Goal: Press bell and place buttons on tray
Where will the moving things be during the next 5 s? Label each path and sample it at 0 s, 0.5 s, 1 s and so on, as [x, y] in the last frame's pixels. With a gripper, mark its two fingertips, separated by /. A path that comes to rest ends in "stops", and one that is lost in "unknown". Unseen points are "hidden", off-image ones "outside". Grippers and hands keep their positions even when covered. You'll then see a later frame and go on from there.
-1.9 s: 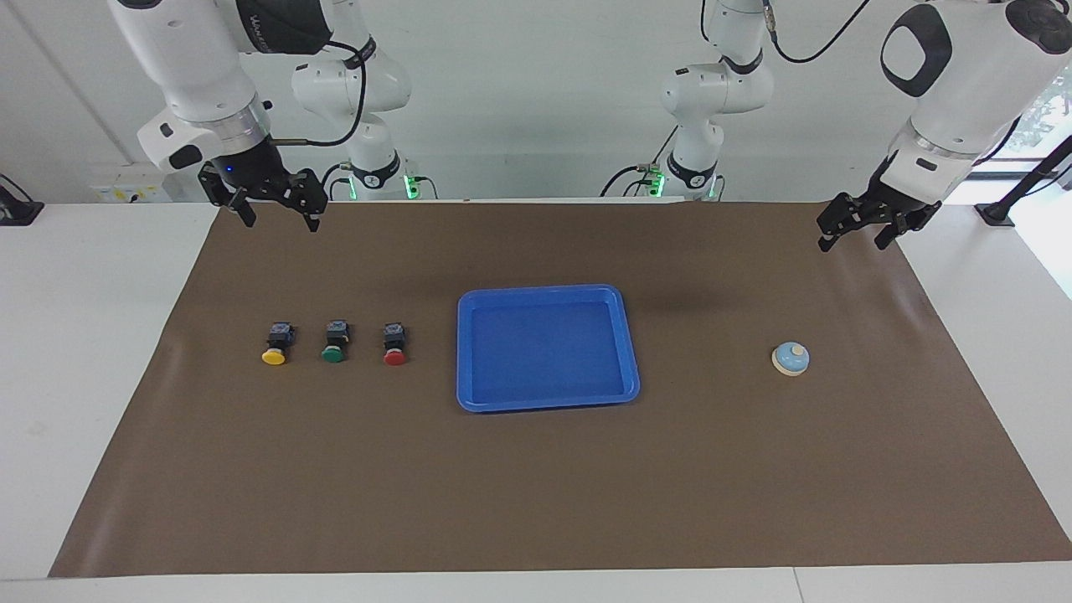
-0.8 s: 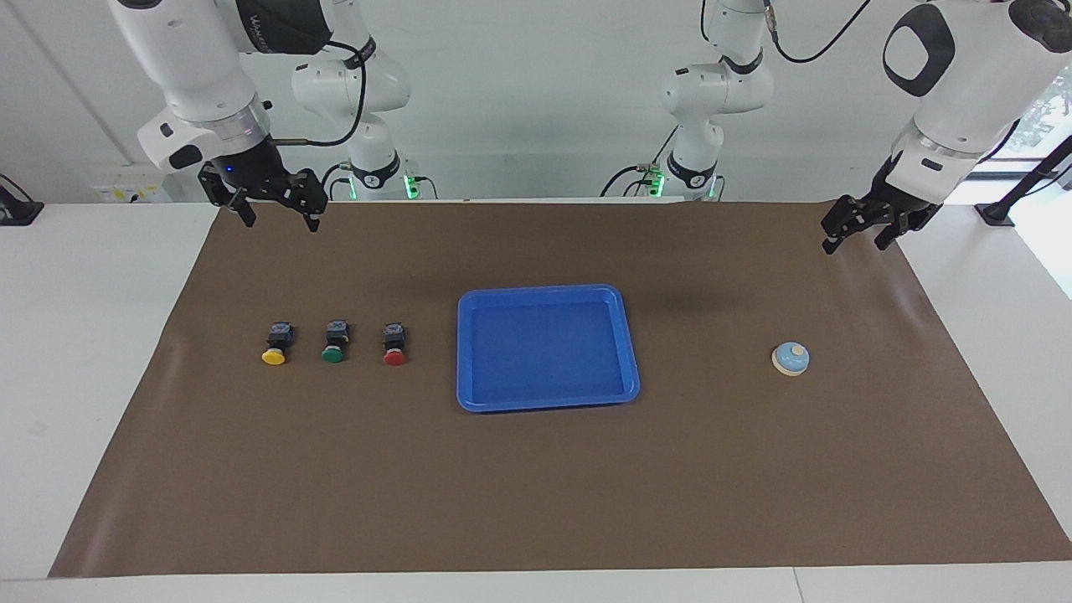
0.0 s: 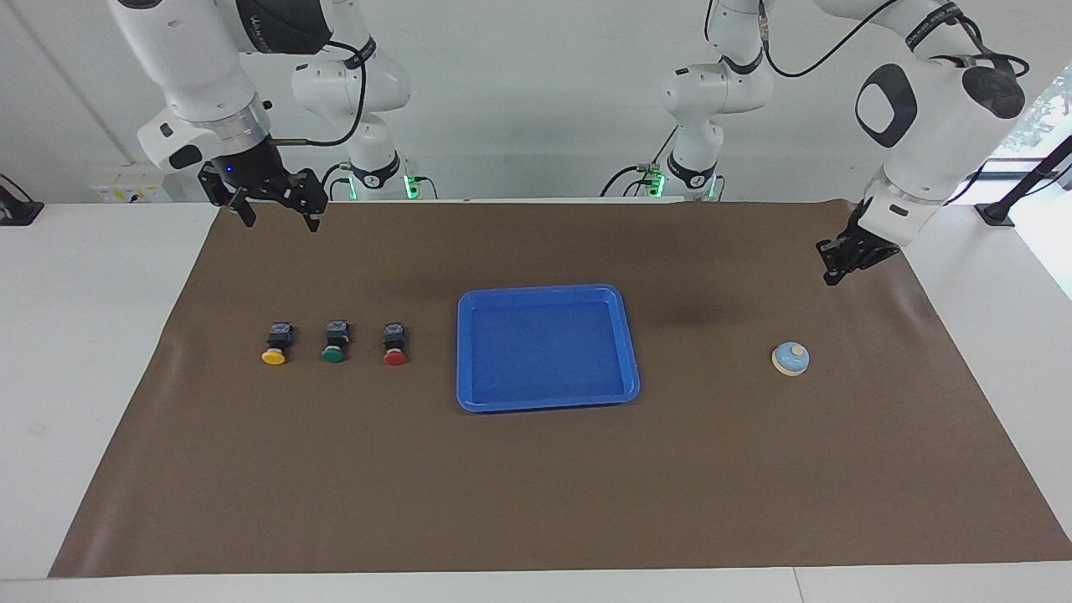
robot's left gripper: [834, 279]/[835, 279] [815, 323]/[815, 323] [809, 347]/[810, 347] [804, 354]/[805, 354] [812, 335]/[813, 335] [819, 280]/[850, 277] [818, 233]/[867, 229] [796, 235]/[846, 234] [801, 235]/[852, 234] stops
robot's right gripper: [253, 221]/[312, 226] [253, 221]/[312, 226] [253, 221]/[312, 226] [253, 221]/[312, 226] [253, 221]/[312, 226] [253, 221]/[312, 226] [252, 223]/[311, 226] [230, 286]/[281, 292] [259, 321]/[303, 327] [254, 322]/[299, 323] [259, 332]/[297, 332]

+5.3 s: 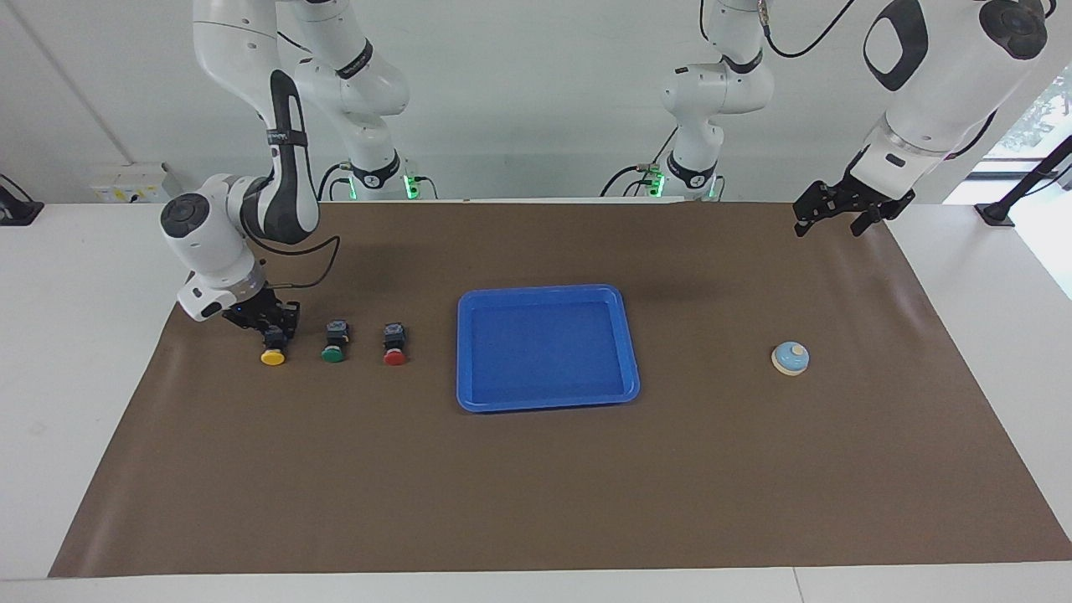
yellow push button: [275, 343] [281, 350] [409, 337] [479, 337] stops
green push button: [335, 342] [335, 342] [335, 342] [335, 342] [335, 342] [335, 342] [335, 342] [335, 342] [335, 342] [334, 343] [359, 342]
robot's right gripper: [268, 335]/[289, 335] [272, 339]/[293, 338] [407, 330]/[428, 329] [481, 330]/[500, 329] [477, 332]/[498, 333] [453, 328]/[498, 331] [361, 340]/[409, 341] [330, 335]/[377, 337] [312, 335]/[357, 337] [323, 338]/[346, 338] [326, 337]/[347, 337]

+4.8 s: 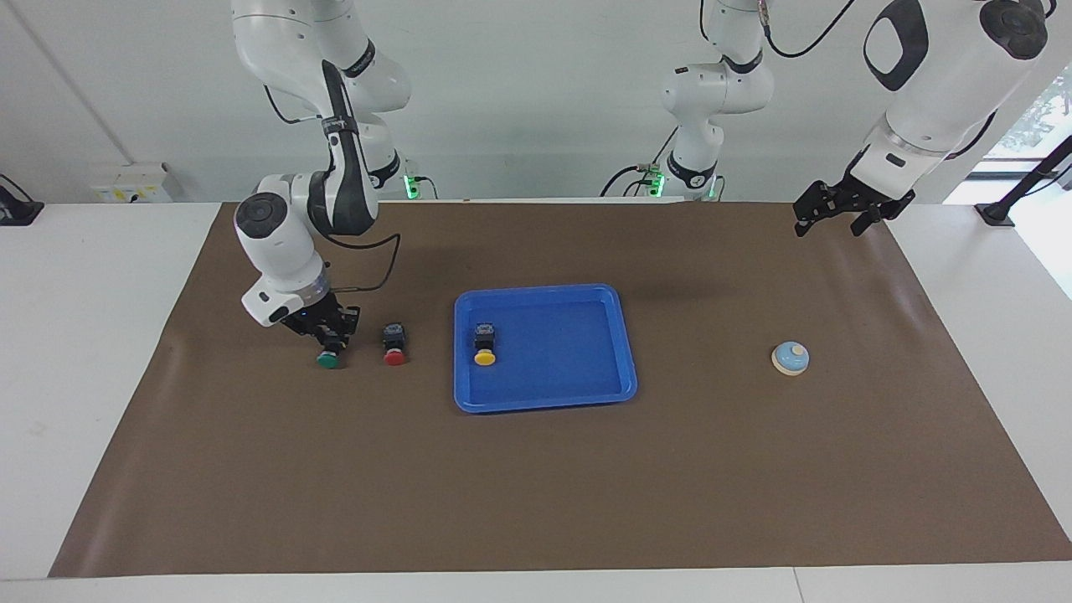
green push button: [332, 347] [416, 333] [473, 336] [525, 342] stops
red push button: [394, 343] [394, 343] [394, 343] [394, 343] [394, 343] [394, 343] [394, 343] [394, 343] [394, 343] [407, 339] [469, 325]
robot's right gripper: [324, 341]/[344, 341] [403, 326]/[425, 326] [509, 327]/[529, 326] [518, 336]/[538, 336] [517, 326]/[551, 324] [409, 318]/[460, 319] [354, 336]/[401, 338] [367, 335]/[412, 336] [371, 335]/[412, 337] [388, 337]/[407, 338] [453, 313]/[475, 312]

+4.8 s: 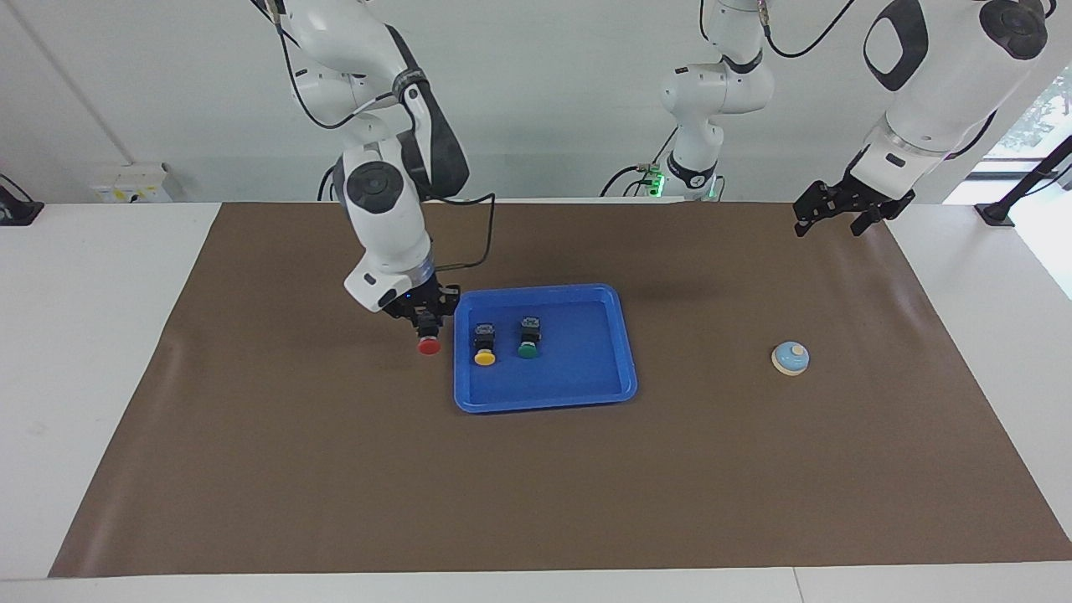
red push button: [427, 333] [555, 309] [574, 330] stops
robot's right gripper: [418, 324]/[439, 323] [544, 302]/[565, 302] [564, 322]/[584, 322] [555, 325]/[582, 325] [516, 298]/[566, 298] [374, 255]/[433, 250] [271, 236]/[332, 233] [260, 228]/[319, 226] stops

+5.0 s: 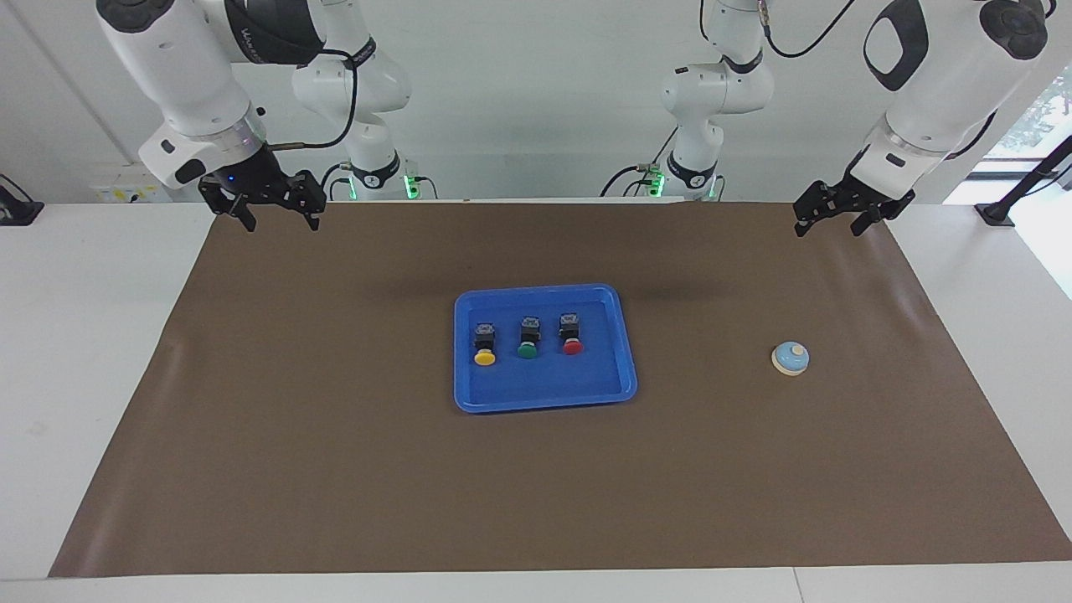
robot's left gripper: [806, 229]/[857, 228] [800, 230]/[852, 228] [824, 250]/[833, 249] [813, 292]/[813, 292] [810, 340]/[810, 340] [803, 347]/[804, 347] [804, 346]/[805, 346] [821, 313]/[825, 313] [810, 261]/[857, 256] stops

